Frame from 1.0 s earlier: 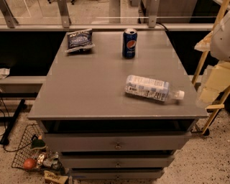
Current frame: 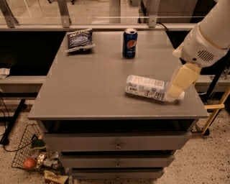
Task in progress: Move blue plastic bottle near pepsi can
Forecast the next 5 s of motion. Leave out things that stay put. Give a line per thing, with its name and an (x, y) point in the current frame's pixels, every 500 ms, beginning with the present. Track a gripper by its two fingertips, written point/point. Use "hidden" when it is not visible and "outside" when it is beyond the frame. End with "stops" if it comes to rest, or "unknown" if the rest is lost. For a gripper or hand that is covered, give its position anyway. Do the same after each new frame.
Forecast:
clear plastic bottle with blue-white label: (152, 89) (152, 89) (152, 89) (152, 89) (152, 88) (150, 86) (147, 80) (144, 72) (140, 64) (136, 59) (132, 55)
robot gripper: (170, 98)/(175, 75) (149, 105)/(155, 81) (144, 106)/(150, 82) (143, 103)/(149, 81) (146, 95)/(149, 80) (143, 92)/(147, 78) (141, 86)/(144, 72) (137, 79)/(141, 65) (134, 71)/(137, 57) (130, 66)/(133, 53) (126, 61)/(129, 49)

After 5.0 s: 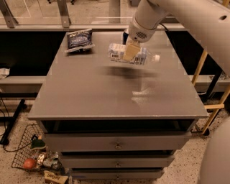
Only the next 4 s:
clear plastic bottle with blue-white label: (132, 55) (132, 56) (135, 57) stops
robot gripper: (126, 61)/(129, 49) (127, 61)/(129, 50) (129, 63)/(132, 51) (130, 64)/(134, 52) (130, 64)/(133, 52) (130, 66)/(133, 53) (129, 68)/(134, 52) (129, 71)/(134, 51) (136, 73)/(142, 52)

